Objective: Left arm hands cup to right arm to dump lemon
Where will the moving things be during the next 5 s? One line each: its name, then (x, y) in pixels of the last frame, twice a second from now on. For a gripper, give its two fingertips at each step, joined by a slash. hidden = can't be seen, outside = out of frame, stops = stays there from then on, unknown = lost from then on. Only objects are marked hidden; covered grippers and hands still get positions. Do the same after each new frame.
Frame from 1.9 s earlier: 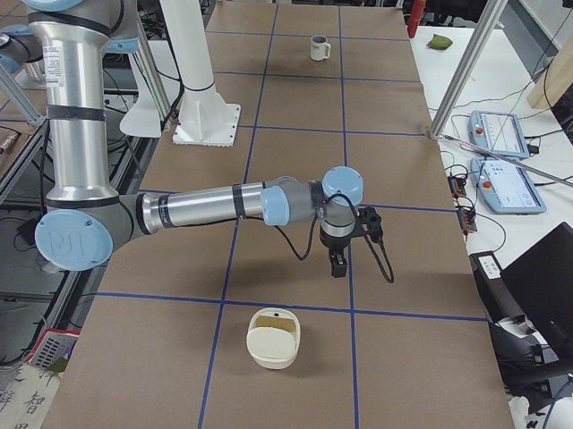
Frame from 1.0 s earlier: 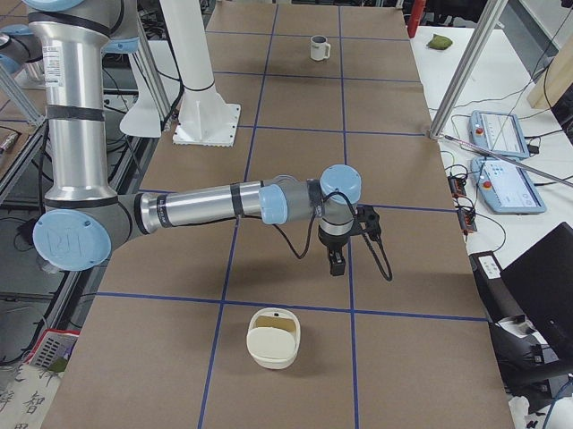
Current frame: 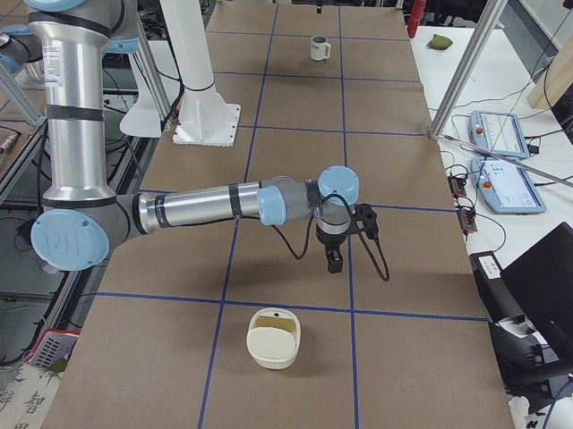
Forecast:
white mug: (320, 48) (320, 48) (320, 48) (320, 48) (320, 49) (327, 46) (336, 42) (343, 56) (351, 69) (352, 76) (350, 81)
robot's left gripper: (321, 14)/(319, 20) (320, 28)/(319, 35) (320, 33)/(320, 41) (318, 39)/(318, 47) (318, 46)/(318, 49) (325, 44)/(325, 45) (334, 40)/(334, 40) (337, 50)/(338, 51) (345, 65)/(346, 65) (346, 72)/(347, 73) (344, 76)/(345, 76)
robot's right gripper: (324, 240)/(332, 269) (324, 240)/(332, 268) (324, 240)/(331, 268) (324, 239)/(331, 267) (323, 238)/(330, 266) (322, 229)/(330, 257) (329, 204)/(338, 231) (331, 173)/(343, 196) (335, 145)/(348, 165) (329, 123)/(341, 141) (311, 100)/(320, 115)

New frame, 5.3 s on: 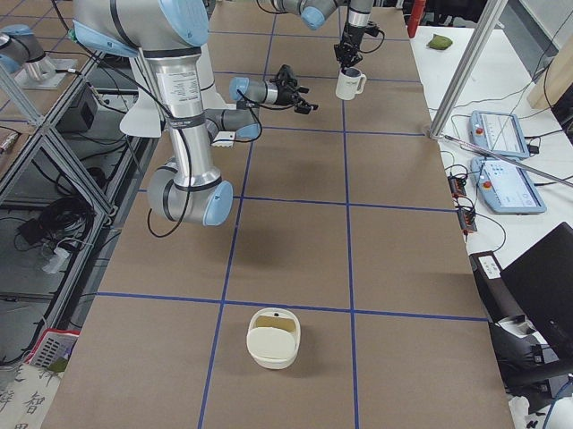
white mug: (349, 84) (343, 88) (337, 93) (333, 95) (330, 97) (329, 97) (327, 96) (327, 96) (326, 96) (327, 98) (329, 102)
robot's left gripper: (342, 79)/(343, 80) (337, 83)/(338, 84) (330, 88)/(330, 88) (325, 91)/(326, 91) (322, 92)/(323, 93) (320, 93)/(320, 94) (318, 92)/(318, 93) (316, 93)/(317, 93) (312, 89)/(321, 95) (319, 69)/(335, 77) (326, 54)/(342, 60)
robot's right gripper: (309, 93)/(317, 108) (313, 95)/(320, 109) (317, 94)/(324, 108) (322, 94)/(329, 108) (323, 95)/(330, 110) (323, 96)/(330, 110) (323, 97)/(330, 111) (323, 99)/(329, 112) (323, 99)/(329, 112) (324, 97)/(330, 110) (326, 105)/(332, 118)

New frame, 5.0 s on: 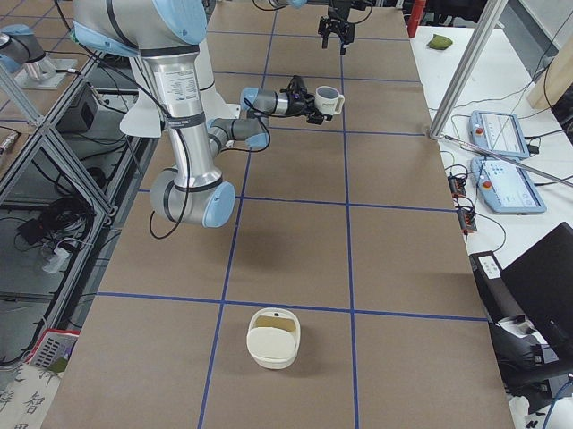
white mug: (329, 101) (336, 121) (329, 152) (320, 184) (311, 215) (299, 242) (287, 268) (276, 291) (276, 292) (274, 294) (271, 297)
yellow-green lemon: hidden hidden hidden hidden (306, 218) (295, 242) (283, 267) (273, 287) hidden hidden hidden
robot's right gripper: (326, 104)/(332, 118) (334, 123)/(340, 137) (334, 149)/(341, 167) (324, 173)/(328, 196) (312, 214)/(315, 240) (298, 249)/(299, 277) (284, 268)/(282, 297) (282, 269)/(279, 294) (283, 271)/(278, 291) (285, 274)/(278, 289) (282, 281)/(275, 291)

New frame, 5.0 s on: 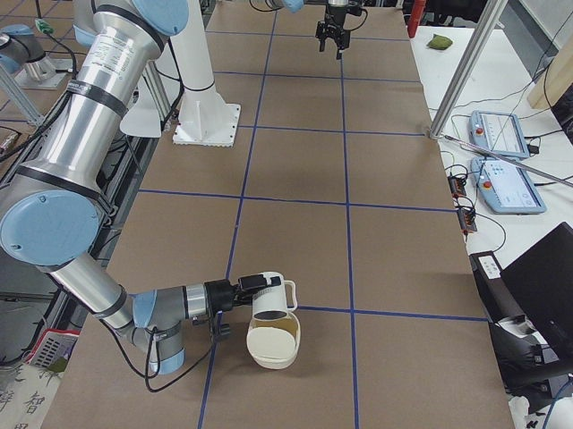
white mug: (271, 297) (271, 296) (270, 298) (269, 302) (267, 304) (267, 302) (266, 300) (264, 299) (262, 298) (269, 291) (277, 283)
robot's left gripper: (323, 57)/(339, 64) (323, 55)/(338, 63) (324, 54)/(340, 60) (326, 52)/(342, 58) (327, 47)/(343, 52) (328, 46)/(344, 51) (329, 43)/(345, 49) stops
robot's right gripper: (282, 280)/(275, 291) (282, 283)/(275, 289) (282, 284)/(275, 287) (282, 290)/(275, 289) (279, 296)/(272, 290) (276, 296)/(269, 286) (276, 294)/(269, 282) (275, 295)/(269, 280) (273, 296)/(266, 278) (273, 297)/(266, 278) (287, 278)/(280, 270)

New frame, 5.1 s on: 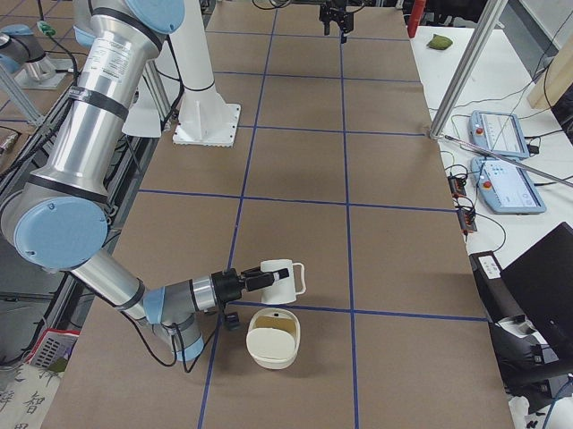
white mug: (279, 282) (300, 260) (320, 238) (337, 207) (344, 175) (346, 146) (346, 123) (341, 117) (336, 111) (332, 105) (331, 105)
robot's left gripper: (329, 41)/(344, 48) (328, 43)/(343, 50) (328, 45)/(342, 53) (328, 46)/(342, 55) (331, 50)/(344, 59) (334, 58)/(347, 67) (334, 62)/(347, 71) (337, 70)/(349, 79) (331, 79)/(341, 89) (326, 85)/(335, 95) (323, 90)/(330, 99)
robot's right gripper: (290, 272)/(283, 268) (305, 254)/(299, 263) (330, 218)/(324, 236) (342, 194)/(338, 217) (349, 156)/(349, 178) (348, 128)/(349, 147) (345, 122)/(347, 139) (341, 116)/(343, 131) (334, 114)/(336, 127) (330, 108)/(333, 121) (330, 107)/(332, 120)

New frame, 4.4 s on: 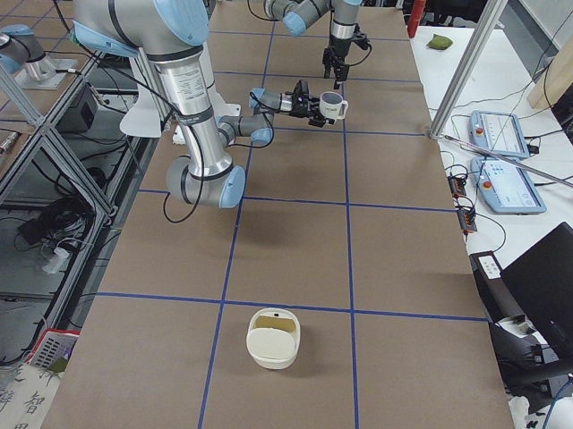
white mug: (332, 105) (331, 105) (330, 104) (330, 104) (330, 104) (330, 104) (330, 104) (330, 104) (329, 104) (331, 102) (342, 93)
robot's left gripper: (327, 84)/(336, 94) (324, 89)/(331, 99) (322, 93)/(328, 101) (322, 94)/(327, 101) (322, 95)/(326, 101) (322, 96)/(325, 100) (323, 97)/(325, 99) (323, 97)/(324, 98) (324, 97)/(324, 97) (327, 95)/(328, 95) (338, 87)/(338, 88)

